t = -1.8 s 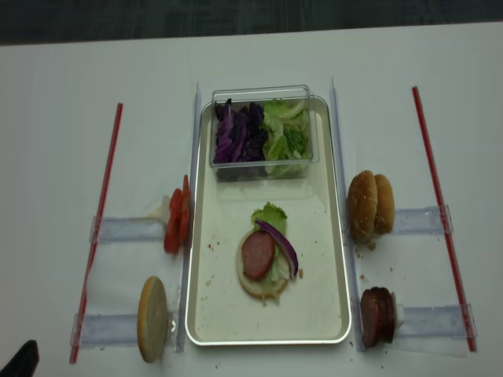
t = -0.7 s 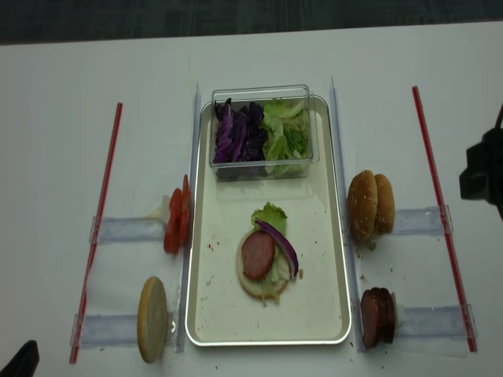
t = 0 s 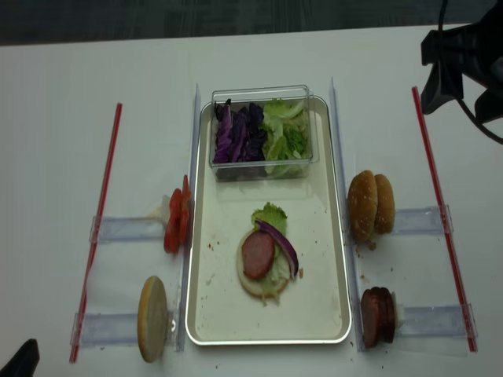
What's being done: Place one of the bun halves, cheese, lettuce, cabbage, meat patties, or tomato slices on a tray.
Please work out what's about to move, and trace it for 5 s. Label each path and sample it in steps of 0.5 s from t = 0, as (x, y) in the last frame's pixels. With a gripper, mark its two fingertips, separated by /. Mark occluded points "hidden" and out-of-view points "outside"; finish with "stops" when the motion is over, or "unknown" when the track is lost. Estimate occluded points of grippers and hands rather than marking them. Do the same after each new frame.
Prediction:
sesame top bun half: (362, 205) (362, 205) (362, 205) (362, 205) (362, 205) (362, 206) (361, 205) (359, 205) (358, 205) (357, 203) (353, 192)
sesame top bun half: (382, 204) (382, 204) (382, 204) (382, 204) (382, 204) (384, 205) (384, 205) (382, 204) (382, 205) (383, 207) (381, 218)
right gripper: (424, 113)/(478, 122) (386, 145)/(437, 152) (355, 172)/(403, 177) (346, 183)/(393, 190) (339, 188)/(383, 196) (331, 191)/(376, 198) (325, 200)/(373, 202) (338, 207)/(370, 206) (345, 209)/(368, 207) (347, 207)/(366, 206) (344, 196)/(362, 194)

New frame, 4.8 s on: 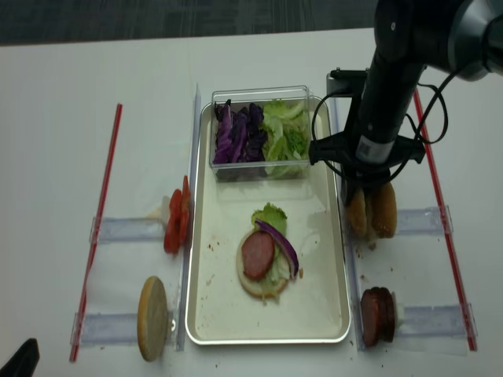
sesame top bun half: (357, 202) (350, 183) (343, 177) (335, 173) (318, 180) (287, 206) (270, 217) (256, 224) (259, 226) (259, 243) (262, 245)
sesame top bun half: (384, 209) (378, 230) (375, 258) stops
right gripper: (347, 206)/(365, 204) (341, 186)/(358, 183) (334, 181)/(352, 179) (326, 177)/(344, 176) (311, 183)/(324, 183) (280, 204)/(293, 208) (263, 212)/(276, 219) (252, 218)/(264, 226) (254, 221)/(266, 229) (254, 238)/(267, 245) (256, 240)/(268, 247)

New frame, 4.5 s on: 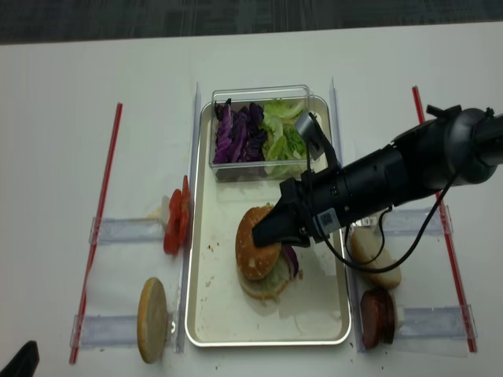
sesame top bun half: (259, 243) (262, 245) (264, 248) (267, 250) stops
right gripper: (254, 238)/(266, 245) (256, 240)/(268, 247) (259, 242)/(270, 249) (258, 241)/(274, 253) (256, 238)/(281, 255) (260, 237)/(286, 252) (264, 235)/(290, 248) (271, 233)/(297, 242) (280, 221)/(309, 225) (310, 161)/(346, 160) (342, 144)/(382, 136)

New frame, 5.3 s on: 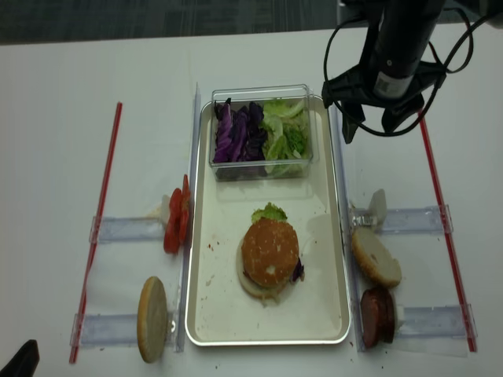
right gripper: (347, 143)/(387, 134) (371, 135)/(412, 129) (394, 128)/(436, 124) (419, 133)/(462, 132) (454, 192)/(495, 190) outside outside outside outside outside outside

